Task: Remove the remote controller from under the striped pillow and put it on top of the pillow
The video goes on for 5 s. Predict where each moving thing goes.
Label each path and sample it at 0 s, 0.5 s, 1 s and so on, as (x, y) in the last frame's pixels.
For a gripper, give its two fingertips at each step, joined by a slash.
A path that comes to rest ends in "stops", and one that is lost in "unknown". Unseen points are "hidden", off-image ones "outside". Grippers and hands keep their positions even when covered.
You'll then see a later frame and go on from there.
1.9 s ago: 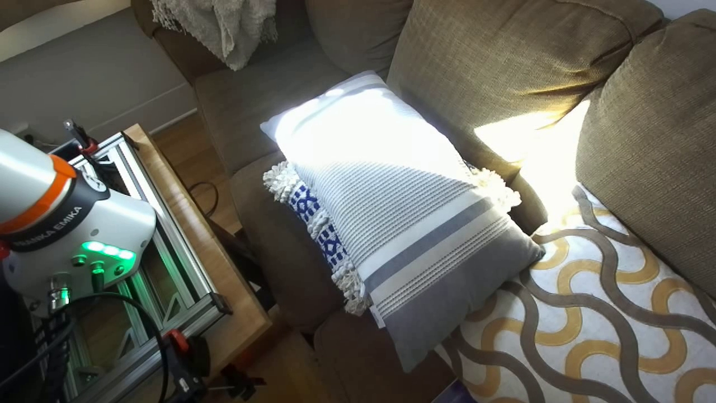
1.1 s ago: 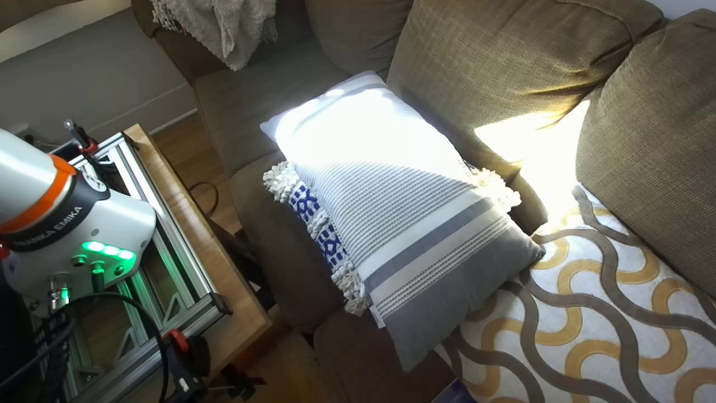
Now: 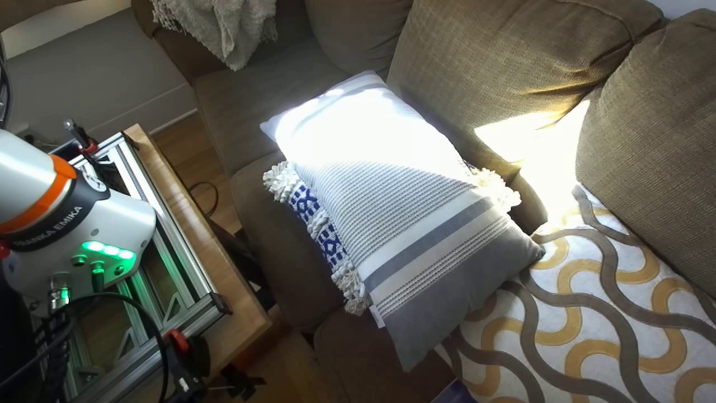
gripper: outside outside (500, 32)/outside (501, 31)/outside (499, 76)/(466, 45) (493, 122)/(463, 92) (495, 129)/(466, 99) (477, 141)/(450, 112) (469, 156)/(445, 130) (463, 172)/(441, 148) (465, 177)/(444, 153)

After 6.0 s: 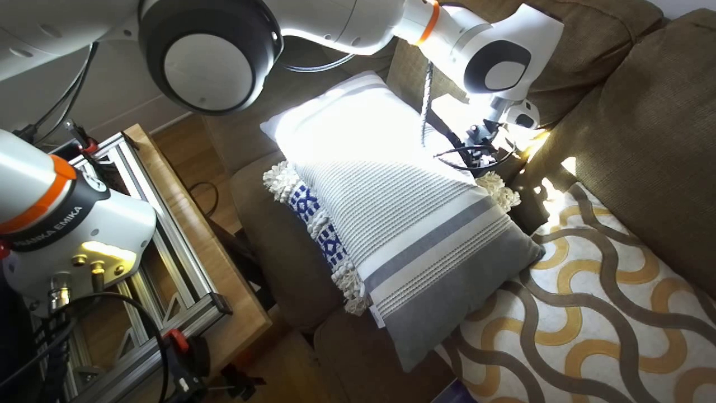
gripper: (461, 184)/(448, 169) (471, 185)/(451, 164) (471, 190)/(450, 167) (476, 187)/(458, 168) (479, 187)/(455, 166) (475, 186)/(449, 165) (464, 185)/(450, 173) (468, 183)/(454, 170) (478, 173)/(464, 160) (482, 170)/(468, 157) (483, 174)/(460, 153)

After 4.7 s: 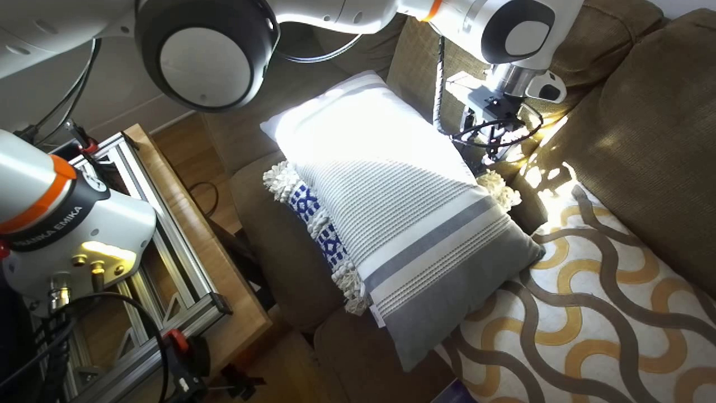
black remote controller: hidden hidden hidden hidden hidden hidden hidden (478, 169) (485, 163) (492, 157) (496, 163)
gripper: (481, 170)/(465, 156) (482, 177)/(458, 155) (480, 182)/(456, 161) (479, 186)/(456, 165) (478, 188)/(461, 173) (476, 185)/(464, 173) (490, 176)/(476, 164) (500, 162)/(485, 151) (504, 145)/(489, 134) (508, 127)/(492, 117) (512, 136)/(484, 117)

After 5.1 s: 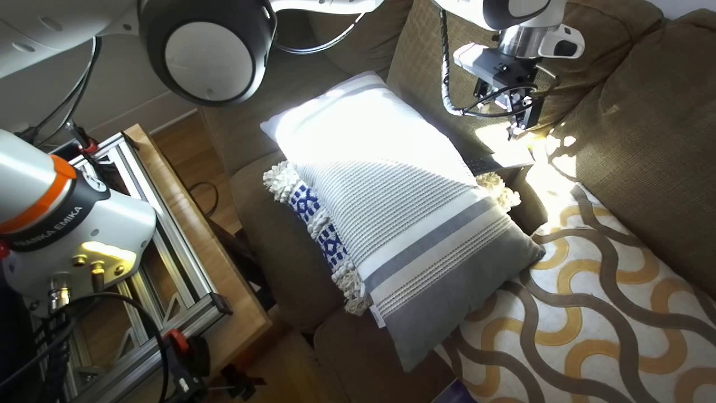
black remote controller: (497, 163) (497, 163) (497, 163) (497, 163) (497, 163) (496, 165) (495, 168) (494, 165) (497, 158) (501, 148) (509, 134)
gripper: (511, 141)/(483, 121) (509, 162)/(485, 140) (502, 170)/(480, 148) (499, 174)/(477, 152) (507, 170)/(485, 148) (501, 176)/(481, 155) (495, 176)/(483, 163) (499, 173)/(487, 161) (502, 165)/(489, 155) (500, 155)/(487, 147) (516, 143)/(504, 138)

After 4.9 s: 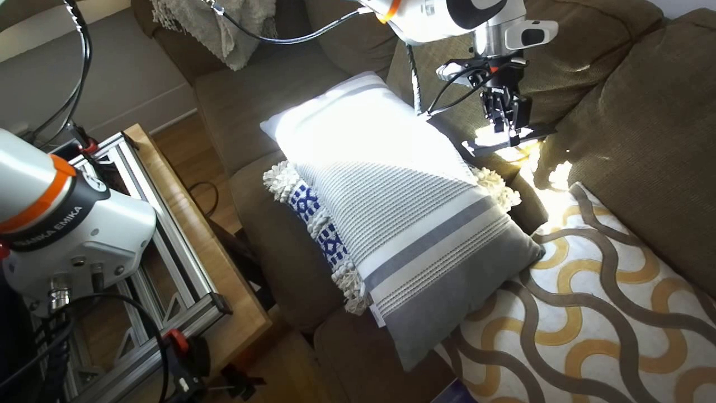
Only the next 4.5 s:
black remote controller: (509, 139) (509, 121) (489, 105) (468, 90) (446, 74) (414, 91) (383, 107) stops
gripper: (514, 146)/(501, 140) (515, 129)/(503, 123) (495, 116)/(484, 109) (480, 105)/(469, 96) (451, 83)/(438, 74) (411, 95)/(399, 84) (384, 111)/(372, 100) (388, 109)/(367, 91) (396, 65)/(372, 48) (385, 3)/outside

